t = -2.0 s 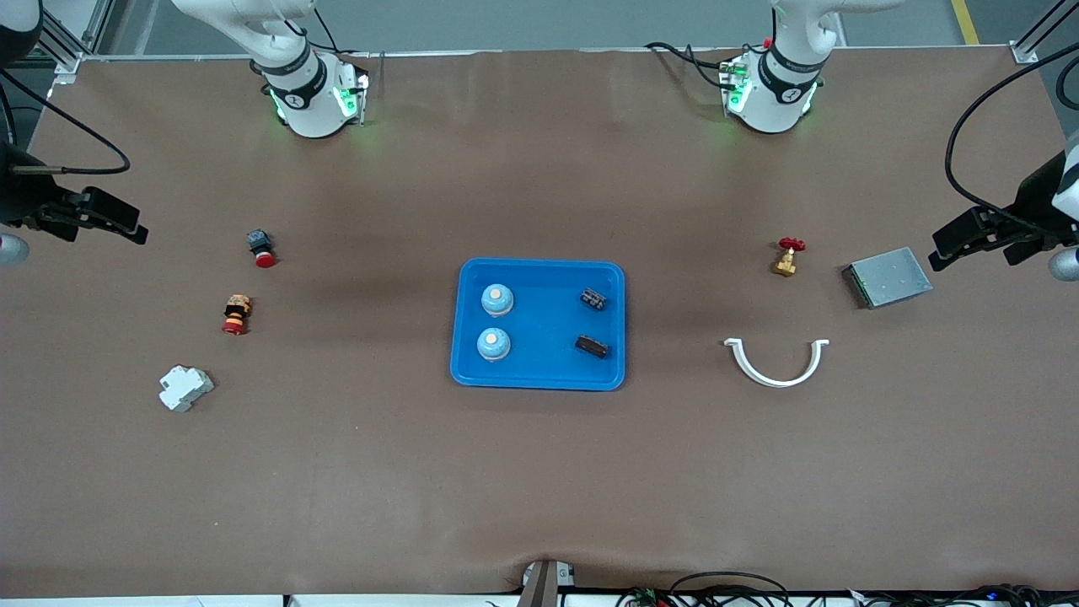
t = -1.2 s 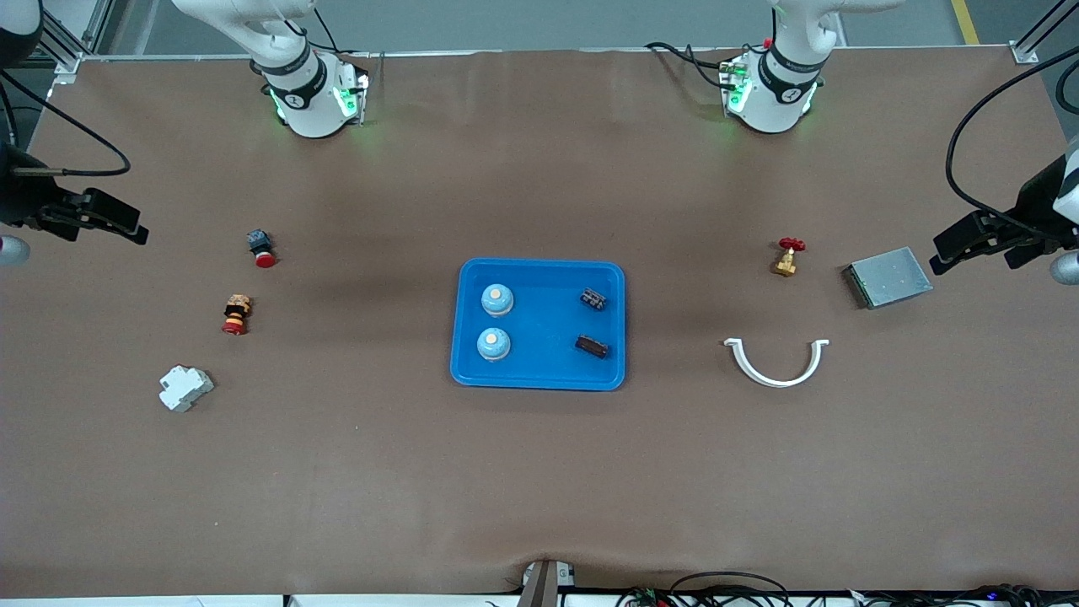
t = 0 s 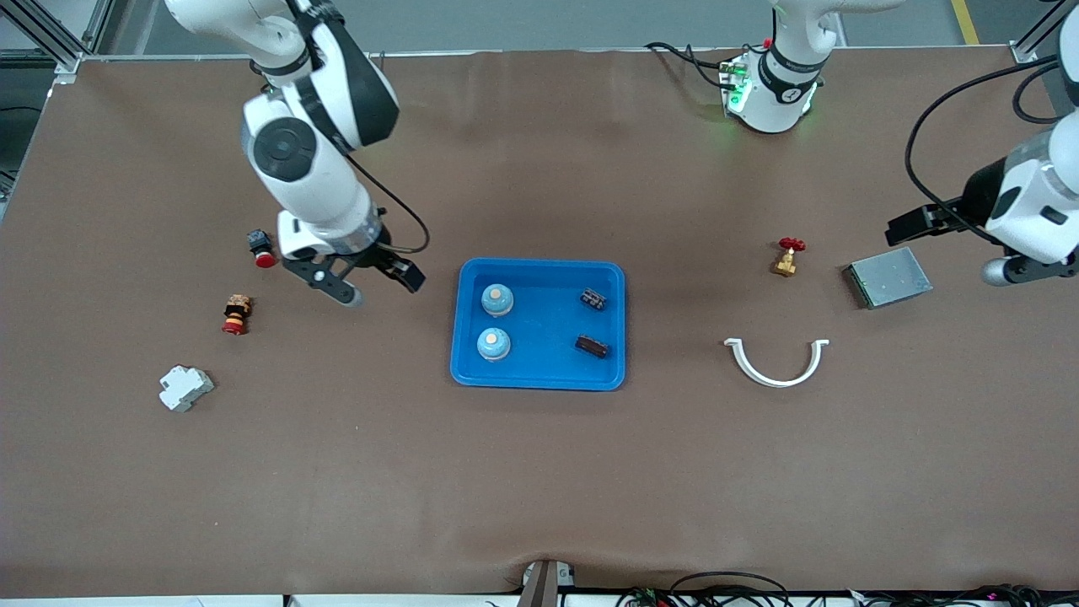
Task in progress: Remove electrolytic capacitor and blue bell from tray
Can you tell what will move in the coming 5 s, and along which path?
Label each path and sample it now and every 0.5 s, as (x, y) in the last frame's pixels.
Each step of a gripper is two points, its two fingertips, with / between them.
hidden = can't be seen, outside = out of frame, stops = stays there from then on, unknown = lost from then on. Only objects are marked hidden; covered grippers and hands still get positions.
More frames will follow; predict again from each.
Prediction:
robot's left gripper: (888, 239)/(950, 225) (833, 245)/(889, 222) (751, 271)/(794, 237) (686, 290)/(715, 248) (632, 317)/(655, 274) (624, 333)/(645, 289) (614, 339)/(633, 297) (605, 349)/(622, 307) (602, 368)/(618, 325) (588, 367)/(605, 326) (586, 373)/(602, 333)
robot's right gripper: (374, 264)/(416, 288) (431, 282)/(467, 306) (459, 288)/(494, 313) (471, 289)/(503, 314) (482, 289)/(514, 314) (481, 291)/(513, 315) (487, 294)/(517, 316) (494, 293)/(521, 311) (499, 295)/(523, 312) (502, 307)/(525, 323) (470, 298)/(495, 314)

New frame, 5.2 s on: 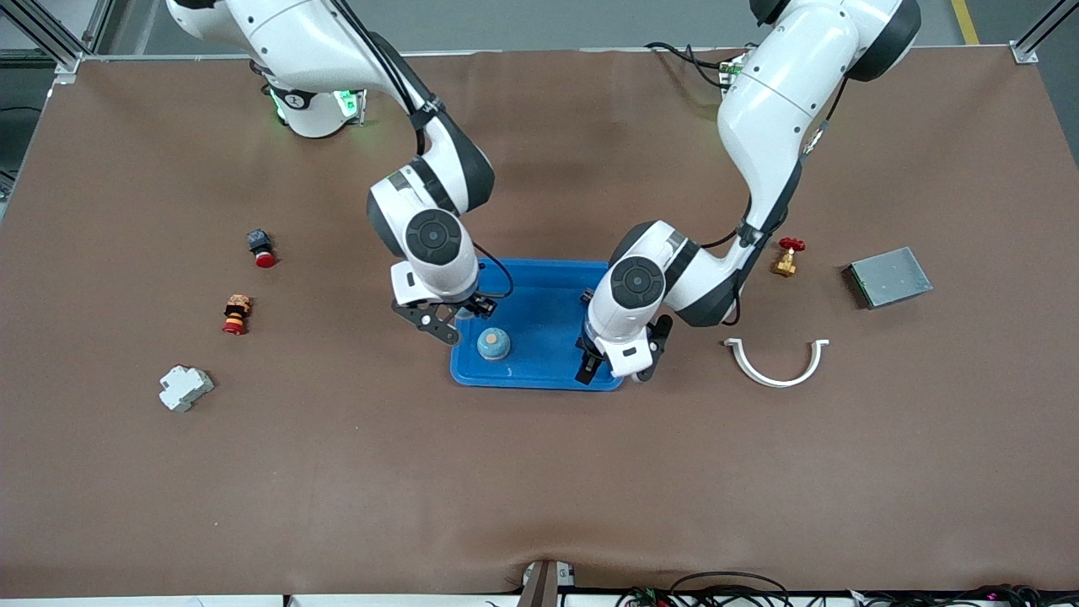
blue bell: hidden hidden hidden (303, 319) (290, 331) (283, 341) (286, 345) (287, 346) hidden (287, 346) (287, 346)
dark brown electrolytic capacitor: (592, 346) (591, 347) (590, 348) (588, 349) (590, 351) (607, 350) (663, 328) (762, 283) (840, 280) (836, 307) (806, 324)
robot's left gripper: (584, 372)/(601, 332) (578, 364)/(596, 326) (580, 365)/(597, 329) (584, 356)/(590, 343) (584, 357)/(590, 343) (596, 360)/(602, 346) (650, 339)/(660, 324) (754, 292)/(768, 279) (843, 280)/(858, 271) (824, 315)/(838, 307) (793, 331)/(807, 325)
robot's right gripper: (450, 295)/(477, 311) (393, 300)/(422, 312) (322, 315)/(351, 322) (288, 320)/(318, 324) (268, 329)/(299, 333) (269, 339)/(299, 343) (271, 345)/(301, 349) (262, 344)/(306, 350) (292, 330)/(337, 341) (392, 313)/(434, 331) (447, 323)/(485, 346)

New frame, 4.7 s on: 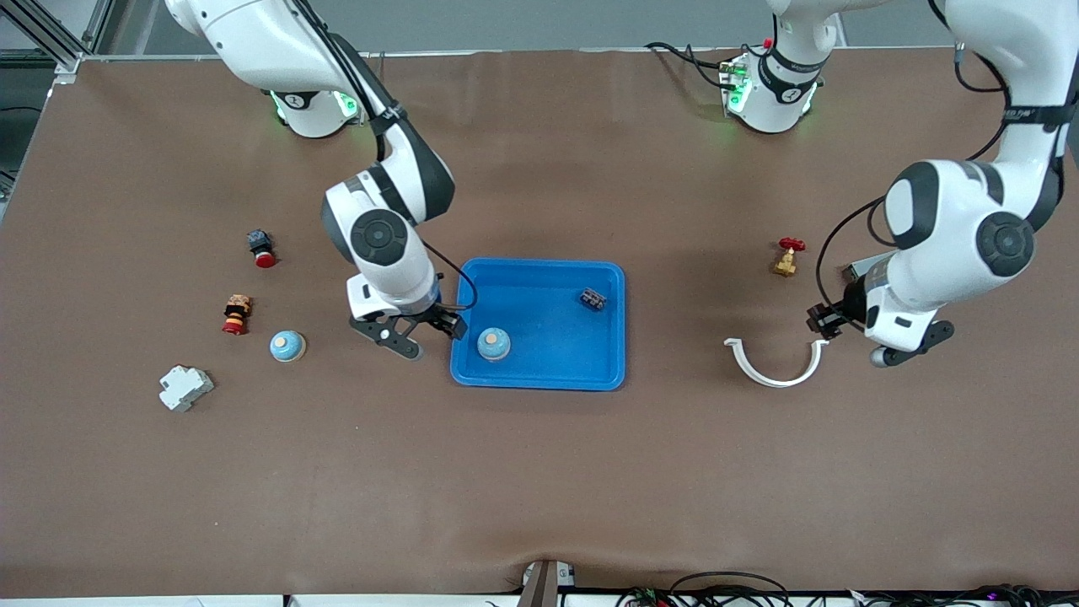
blue bell: (492, 344) (492, 344) (492, 344) (492, 344) (492, 344) (492, 344) (492, 344) (496, 344) (504, 329) (451, 327) (391, 330)
dark brown electrolytic capacitor: (823, 319) (796, 327) (776, 334) stops
robot's left gripper: (812, 324)/(825, 317) (784, 332)/(798, 326) (767, 339)/(780, 333) (759, 341)/(772, 335) (765, 340)/(779, 335) (765, 339)/(778, 334) (764, 338)/(778, 333) (755, 340)/(791, 326) (774, 329)/(816, 310) (757, 319)/(800, 293) (705, 312)/(742, 276)
robot's right gripper: (412, 313)/(452, 334) (454, 332)/(491, 355) (467, 333)/(502, 357) (473, 329)/(508, 353) (485, 330)/(519, 354) (481, 333)/(516, 356) (480, 334)/(515, 357) (489, 337)/(513, 352) (500, 316)/(525, 332) (447, 317)/(476, 331) (381, 320)/(411, 329)

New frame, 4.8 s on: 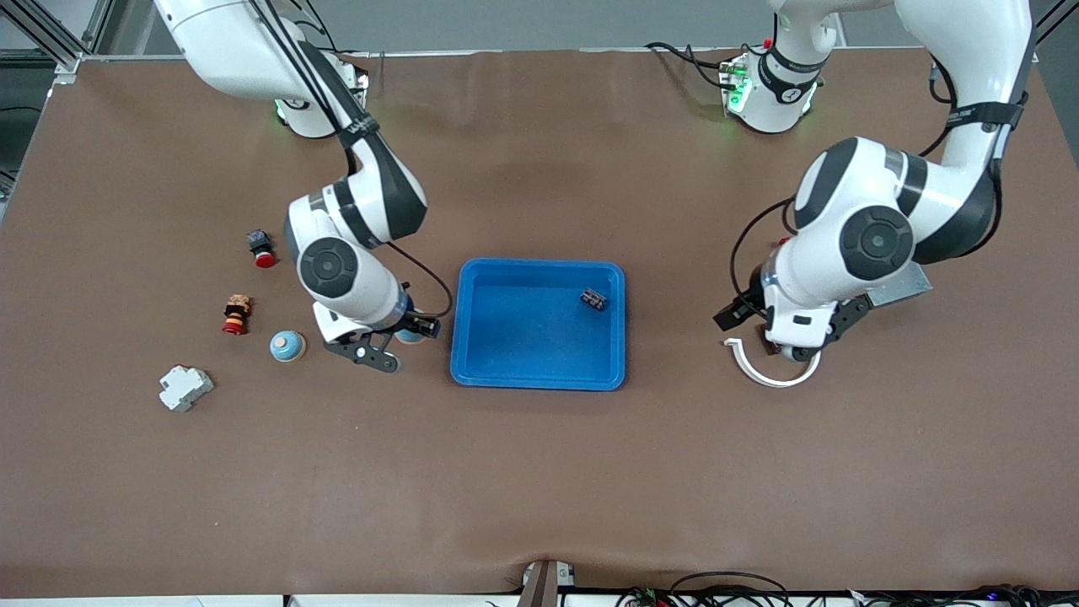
blue bell: (406, 329) (364, 331) (337, 337) (333, 343) (337, 346) (342, 349) (347, 352) (349, 352) (349, 352) (352, 352) (359, 349)
robot's left gripper: (724, 316)/(765, 283) (675, 309)/(707, 268) (638, 322)/(656, 275) (618, 339)/(630, 293) (592, 334)/(605, 290) (583, 332)/(597, 291) (584, 330)/(598, 289) (586, 329)/(600, 290) (583, 328)/(598, 289) (583, 326)/(597, 292) (587, 317)/(593, 303)
robot's right gripper: (397, 320)/(427, 331) (350, 325)/(379, 331) (318, 334)/(347, 338) (322, 340)/(350, 343) (325, 341)/(354, 345) (330, 348)/(358, 352) (335, 350)/(363, 355) (336, 350)/(364, 355) (337, 349)/(365, 354) (338, 349)/(366, 354) (348, 345)/(377, 351)

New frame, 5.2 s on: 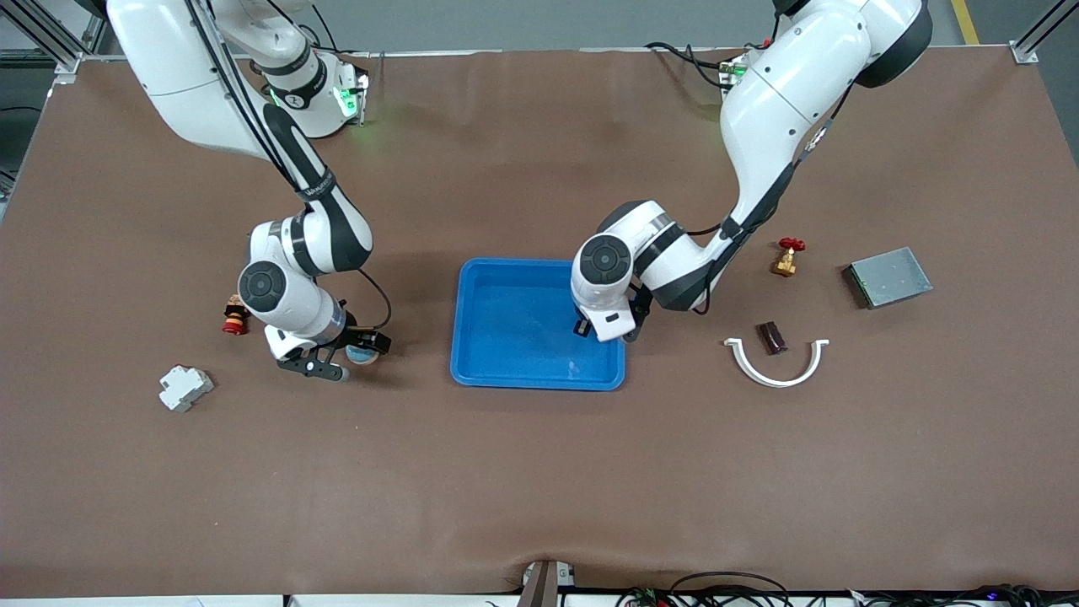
black electrolytic capacitor: hidden hidden hidden (727, 378) (769, 389) (771, 393) stops
robot's left gripper: (587, 318)/(593, 304) (599, 335)/(604, 319) (659, 361)/(665, 345) (729, 390)/(735, 373) (773, 397)/(779, 381) (778, 403)/(785, 388) (772, 406)/(777, 391) (784, 405)/(789, 390) (778, 405)/(782, 390) (778, 407)/(781, 391) (780, 421)/(790, 381)
robot's right gripper: (344, 341)/(382, 349) (306, 338)/(349, 344) (250, 326)/(300, 326) (215, 317)/(271, 316) (171, 302)/(232, 302) (125, 278)/(193, 276) (85, 268)/(157, 266) (59, 250)/(134, 248) (42, 223)/(121, 222) (49, 223)/(126, 221) (41, 214)/(120, 212)

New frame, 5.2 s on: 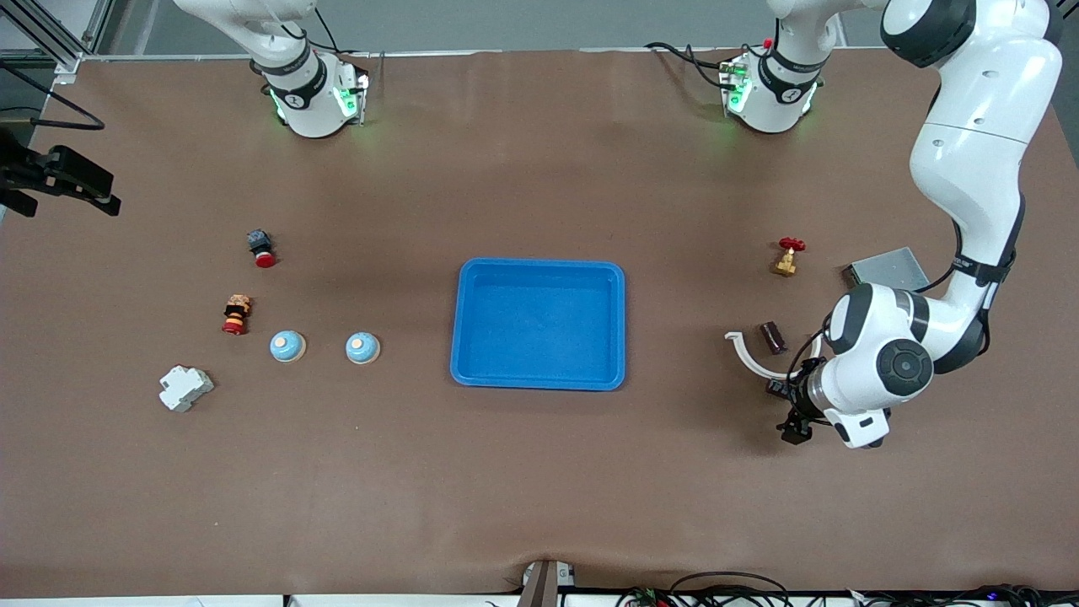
robot's left gripper: (784, 426)/(795, 383) (812, 439)/(820, 394) (852, 435)/(867, 389) (898, 404)/(927, 364) (944, 372)/(992, 346) (977, 333)/(1043, 323) (989, 298)/(1064, 288) (1001, 292)/(1077, 281) (998, 292)/(1073, 282) (989, 295)/(1064, 285) (982, 296)/(1057, 286)

